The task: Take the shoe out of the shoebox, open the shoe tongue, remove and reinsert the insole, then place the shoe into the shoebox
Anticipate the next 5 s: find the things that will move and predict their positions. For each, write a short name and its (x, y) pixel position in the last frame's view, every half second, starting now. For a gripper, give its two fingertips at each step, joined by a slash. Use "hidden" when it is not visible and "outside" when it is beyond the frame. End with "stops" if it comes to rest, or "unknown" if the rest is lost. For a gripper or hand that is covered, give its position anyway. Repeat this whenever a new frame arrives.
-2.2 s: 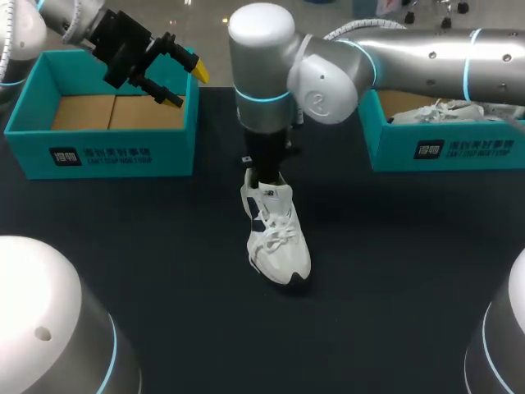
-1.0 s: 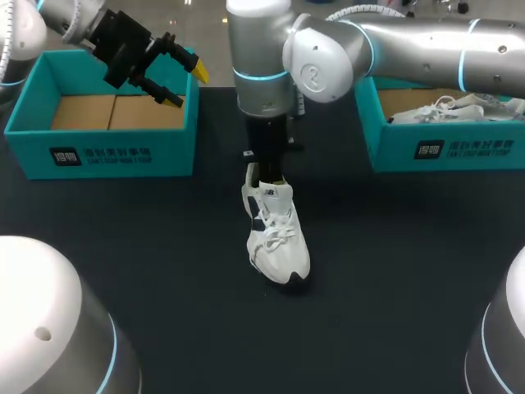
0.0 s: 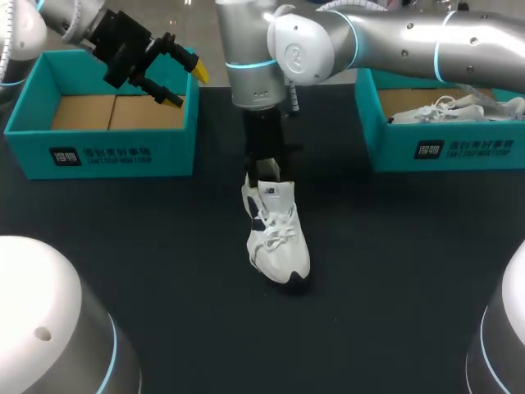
robot's right gripper: (263, 199)/(280, 196) (252, 201)/(291, 195) (251, 202)/(291, 195) (252, 203)/(293, 197) (256, 207)/(298, 200) (261, 213)/(296, 207) (284, 214)/(286, 214) (285, 204)/(285, 204) (280, 197)/(280, 197) (271, 194)/(271, 194) (270, 193)/(270, 193)

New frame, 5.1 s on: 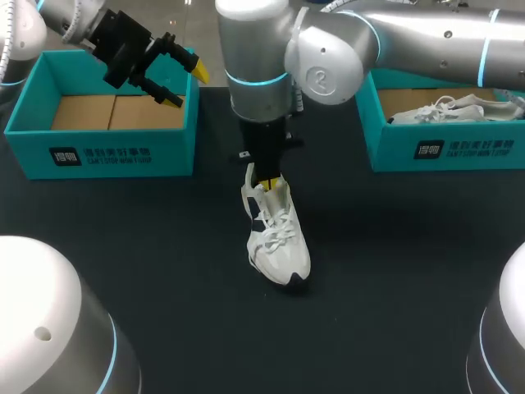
white sneaker: (276, 224) (276, 224) (276, 224) (276, 224) (276, 224) (276, 224) (276, 224) (276, 224) (276, 224) (279, 218) (285, 203)
robot's right gripper: (268, 188)/(268, 188) (277, 184)/(277, 184) (268, 170)/(268, 170) (267, 165)/(267, 165) (271, 166)/(271, 166) (267, 156)/(267, 156) (261, 157)/(256, 140) (259, 172)/(248, 140) (261, 175)/(252, 146) (262, 176)/(257, 158) (263, 170)/(262, 166)

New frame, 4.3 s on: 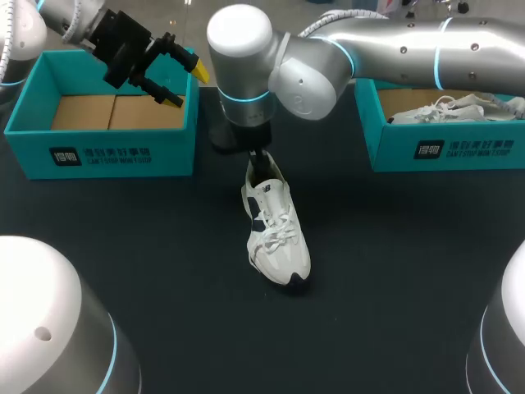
white sneaker: (276, 224) (282, 209) (288, 194) (303, 154) (304, 128) (310, 108) (333, 91) (378, 63) (413, 56) (421, 57) (445, 57)
robot's right gripper: (260, 179)/(253, 154) (262, 171)/(260, 165) (269, 154)/(268, 149) (283, 106)/(282, 101) (283, 64)/(282, 59) (280, 62)/(279, 57) (298, 38)/(296, 33) (353, 15)/(352, 10) (399, 11)/(398, 6) (402, 12)/(401, 7) (431, 12)/(431, 7)

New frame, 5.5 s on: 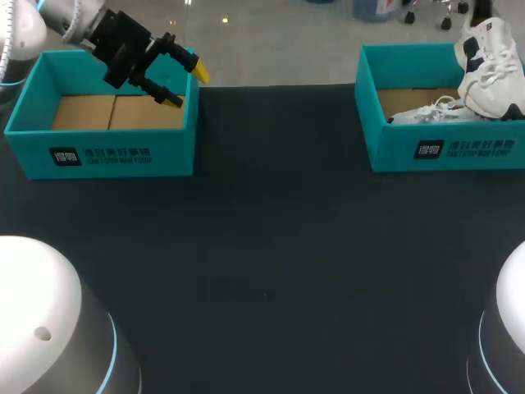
white sneaker: (491, 64) (501, 66) (478, 55) (465, 48) (460, 40) (456, 35) (451, 47) (448, 64) (446, 73) (445, 83) (448, 89)
robot's right gripper: (480, 22)/(479, 18) (502, 26)/(503, 22) (511, 29)/(515, 26) (522, 31)/outside outside (519, 29)/outside (514, 44)/(520, 44) (506, 60)/(512, 59) (502, 69)/(508, 68) (501, 81)/(507, 81) (497, 88)/(512, 87)

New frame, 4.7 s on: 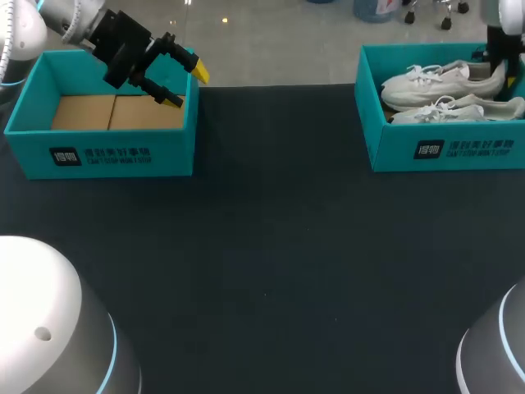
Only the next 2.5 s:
robot's left gripper: (206, 81)/(183, 104) (206, 81)/(183, 104) (206, 81)/(183, 104) (206, 81)/(183, 104) (200, 65)/(170, 94) (205, 59)/(176, 93)
robot's right gripper: (501, 86)/(507, 85) (489, 84)/(515, 83) (479, 67)/(517, 65) (477, 76)/(517, 76) (478, 81)/(519, 81) (478, 82)/(519, 82)

